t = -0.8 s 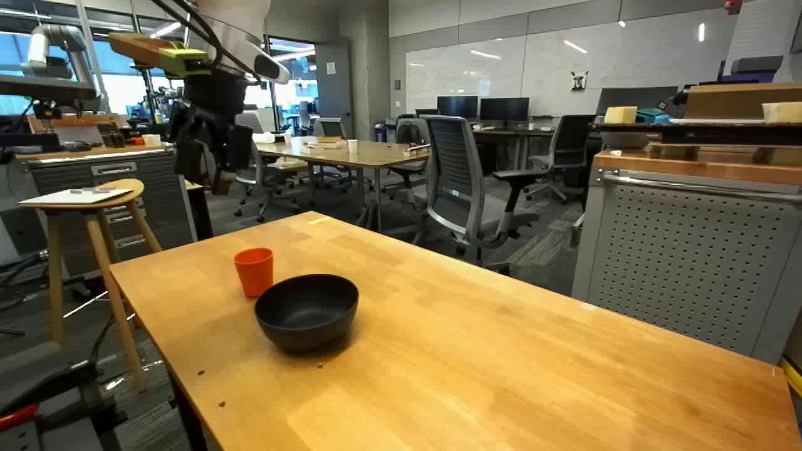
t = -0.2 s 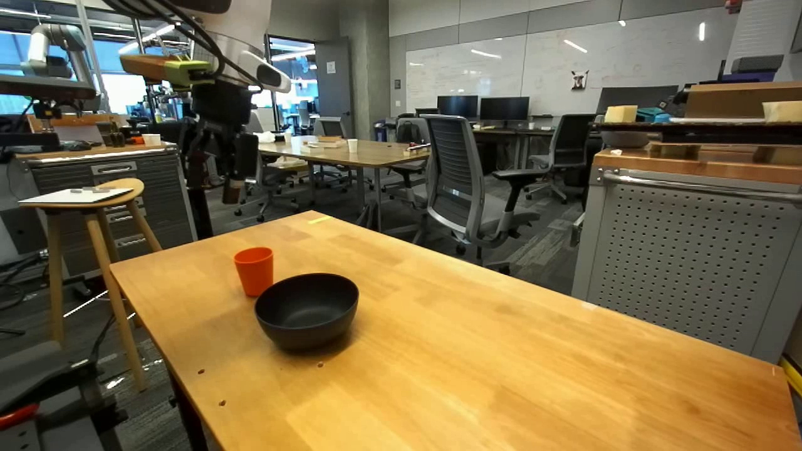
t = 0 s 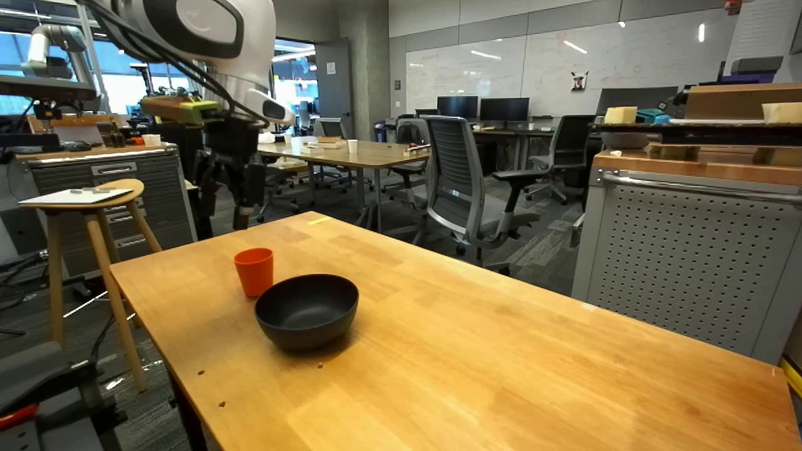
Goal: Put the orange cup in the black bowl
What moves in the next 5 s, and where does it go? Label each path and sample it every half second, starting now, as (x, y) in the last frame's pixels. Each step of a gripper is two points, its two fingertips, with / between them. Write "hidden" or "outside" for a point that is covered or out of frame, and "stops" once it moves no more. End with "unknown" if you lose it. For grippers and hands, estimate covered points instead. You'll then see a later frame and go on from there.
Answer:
orange cup: (254, 272) (254, 272) (254, 272) (254, 274) (260, 273) (282, 234) (290, 249) (296, 278) (306, 296) (311, 302) (311, 302)
gripper: (240, 228)/(209, 217) (263, 269)/(237, 257) (275, 267)/(251, 256) (274, 283)/(262, 277) (271, 283)/(269, 282) (292, 244)/(291, 244) (308, 239)/(307, 238) (300, 292)/(300, 291) (314, 306)/(313, 304) (318, 283)/(308, 269) (279, 204)/(258, 199)

